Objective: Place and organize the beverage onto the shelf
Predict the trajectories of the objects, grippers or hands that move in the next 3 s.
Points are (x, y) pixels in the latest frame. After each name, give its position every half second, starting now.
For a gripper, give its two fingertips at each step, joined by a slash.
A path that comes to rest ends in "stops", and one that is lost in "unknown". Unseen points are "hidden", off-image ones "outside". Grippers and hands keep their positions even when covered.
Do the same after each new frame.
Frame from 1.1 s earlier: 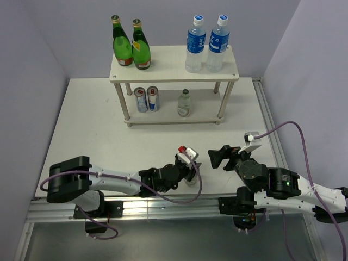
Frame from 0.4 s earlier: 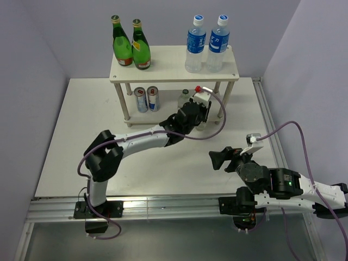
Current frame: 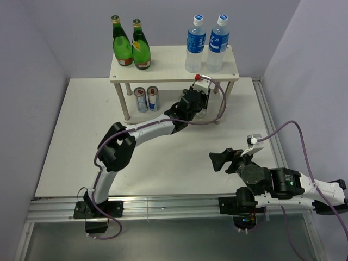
robot's left gripper: (204, 92)/(209, 94) (204, 87)/(213, 90) (194, 88)/(212, 95) (184, 96)/(204, 104) (127, 116)/(149, 121) (90, 116)/(112, 117) (91, 118)/(114, 118)
robot's right gripper: (210, 153)/(228, 151) (210, 154)/(228, 152) (211, 154)/(228, 152) (210, 154)/(228, 152) (214, 136)/(233, 132) (235, 119)/(255, 115) (232, 121)/(252, 115)

